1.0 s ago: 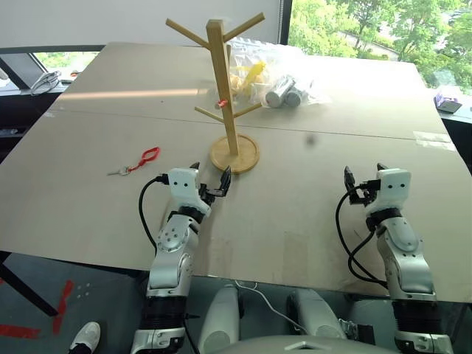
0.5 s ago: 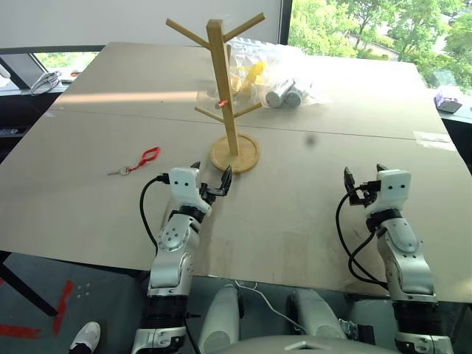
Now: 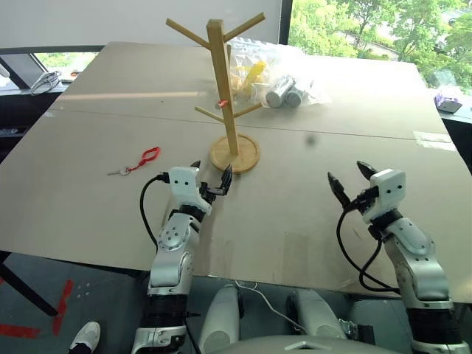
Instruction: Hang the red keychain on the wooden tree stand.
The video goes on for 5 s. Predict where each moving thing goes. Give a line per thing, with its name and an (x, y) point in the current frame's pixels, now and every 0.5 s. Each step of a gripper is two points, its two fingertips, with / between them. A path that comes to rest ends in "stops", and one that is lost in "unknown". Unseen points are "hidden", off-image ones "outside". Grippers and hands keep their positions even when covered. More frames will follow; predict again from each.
red keychain with key: (139, 161) (139, 161) (139, 161) (139, 161) (139, 161) (139, 161) (144, 163) (152, 164) (167, 168) (183, 149) (199, 129)
left gripper: (200, 161)/(230, 164) (175, 173)/(205, 168) (131, 159)/(165, 167) (131, 158)/(164, 167) (132, 156)/(163, 166) (134, 156)/(163, 167) (143, 159)/(159, 165) (155, 160)/(159, 163) (168, 161)/(172, 164) (183, 143)/(187, 145) (198, 125)/(202, 127)
right gripper: (328, 172)/(357, 161) (302, 221)/(316, 186) (296, 215)/(308, 183) (297, 215)/(311, 182) (298, 214)/(314, 182) (299, 212)/(317, 181) (302, 209)/(320, 179) (307, 204)/(326, 173) (317, 195)/(336, 163) (345, 176)/(361, 141) (372, 158)/(387, 119)

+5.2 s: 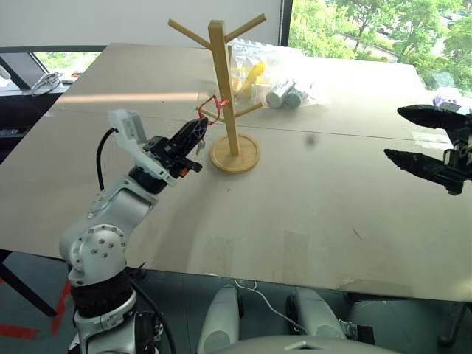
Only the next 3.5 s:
red keychain with key: (206, 122) (216, 122) (228, 124) (226, 121) (218, 119) (229, 121) (234, 121) (236, 120)
left gripper: (204, 117)/(208, 119) (211, 115)/(215, 117) (219, 115)/(222, 117) (221, 116)/(224, 118) (215, 114)/(218, 116) (225, 115)/(230, 117) (198, 144)/(217, 144) (176, 166)/(206, 164)
right gripper: (383, 150)/(397, 110) (381, 155)/(395, 115) (381, 159)/(395, 119) (381, 157)/(394, 117) (381, 153)/(394, 113) (381, 160)/(393, 119) (368, 146)/(391, 124) (359, 135)/(389, 127)

